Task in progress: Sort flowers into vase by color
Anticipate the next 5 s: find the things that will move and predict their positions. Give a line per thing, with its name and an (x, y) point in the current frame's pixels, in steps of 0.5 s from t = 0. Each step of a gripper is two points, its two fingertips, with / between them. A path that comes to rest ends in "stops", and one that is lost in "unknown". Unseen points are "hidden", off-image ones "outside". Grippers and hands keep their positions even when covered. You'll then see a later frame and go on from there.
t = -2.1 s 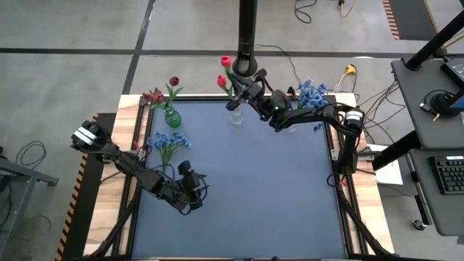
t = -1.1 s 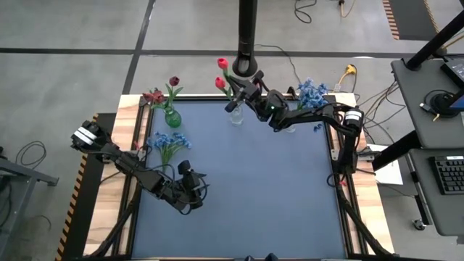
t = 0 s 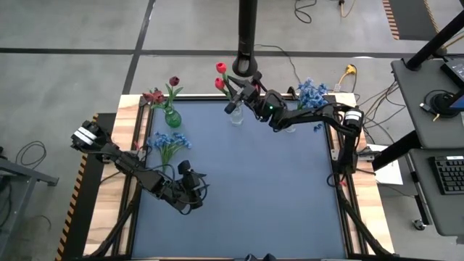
blue flower bunch: (167, 150) (167, 150) (167, 150) (167, 150) (167, 150) (167, 150) (167, 150) (172, 152) (177, 154) (195, 160) (223, 166)
robot's left gripper: (206, 176)/(209, 184) (206, 176)/(208, 184) (206, 176)/(209, 184) (205, 182)/(208, 190) (177, 174)/(184, 180) (164, 168)/(172, 171) (160, 166)/(168, 168) (165, 167)/(167, 168) (166, 169)/(166, 169) (179, 174)/(179, 174) (202, 176)/(202, 176)
robot's right gripper: (224, 80)/(227, 77) (223, 83)/(228, 76) (222, 85)/(229, 76) (226, 97)/(232, 86) (243, 119)/(246, 107) (256, 125)/(258, 112) (254, 127)/(256, 114) (254, 127)/(256, 114) (254, 129)/(256, 116) (259, 137)/(261, 125) (265, 160)/(265, 149)

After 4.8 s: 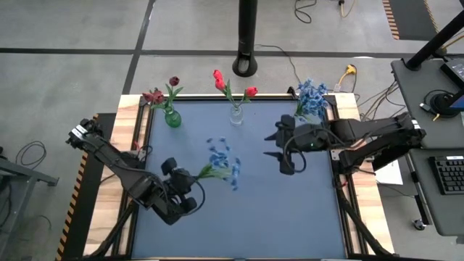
blue flower bunch: (218, 167) (231, 166) (239, 176) (245, 179) (251, 178) (257, 179) (262, 174) (278, 128) (283, 94) (286, 88) (286, 88)
robot's left gripper: (196, 178)/(196, 178) (206, 174)/(206, 174) (225, 187)/(225, 187) (232, 177)/(232, 177) (238, 174)/(238, 174) (242, 171)/(242, 172) (240, 164)/(242, 170) stops
robot's right gripper: (265, 151)/(266, 140) (259, 172)/(259, 161) (257, 182)/(256, 170) (245, 179)/(246, 167) (239, 181)/(240, 169) (239, 176)/(239, 173) (244, 169)/(244, 169) (270, 122)/(270, 122) (278, 93)/(278, 93) (283, 90)/(283, 90) (285, 93)/(285, 93)

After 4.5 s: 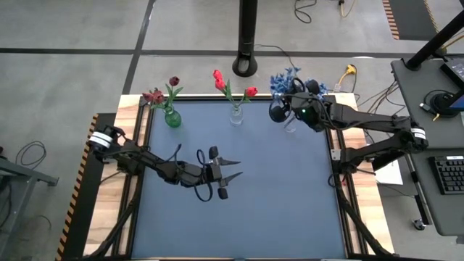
blue flower bunch: (286, 88) (286, 88) (285, 88) (286, 87) (287, 89) (287, 91) (287, 93) (286, 93) (289, 93) (294, 95) (299, 98)
robot's left gripper: (240, 164)/(242, 172) (239, 163)/(241, 172) (239, 163)/(241, 172) (239, 164)/(241, 172) (239, 163)/(241, 172) (239, 163)/(241, 172) (239, 164)/(241, 172) (239, 162)/(241, 171) (239, 162)/(241, 171) (239, 162)/(241, 171) (235, 172)/(236, 181)
robot's right gripper: (283, 90)/(283, 90) (285, 93)/(285, 93) (283, 90)/(283, 90) (281, 92)/(282, 92) (286, 93)/(287, 93) (285, 94)/(285, 94) (284, 96)/(285, 95) (283, 96)/(288, 93) (286, 99)/(295, 92) (291, 100)/(301, 94) (286, 106)/(295, 98)

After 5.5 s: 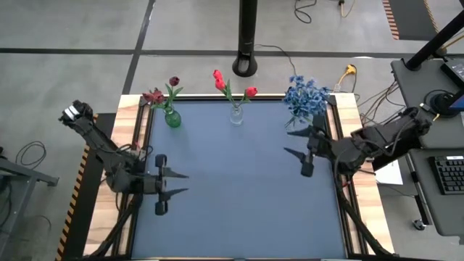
robot's left gripper: (190, 179)/(190, 189) (181, 173)/(180, 180) (179, 164)/(179, 168) (180, 155)/(181, 160) (179, 160)/(179, 161) (180, 159)/(180, 159) (181, 160)/(181, 160) (182, 161)/(182, 161) stops
robot's right gripper: (284, 145)/(287, 132) (284, 168)/(285, 156) (283, 175)/(282, 162) (284, 164)/(283, 152) (294, 163)/(293, 152) stops

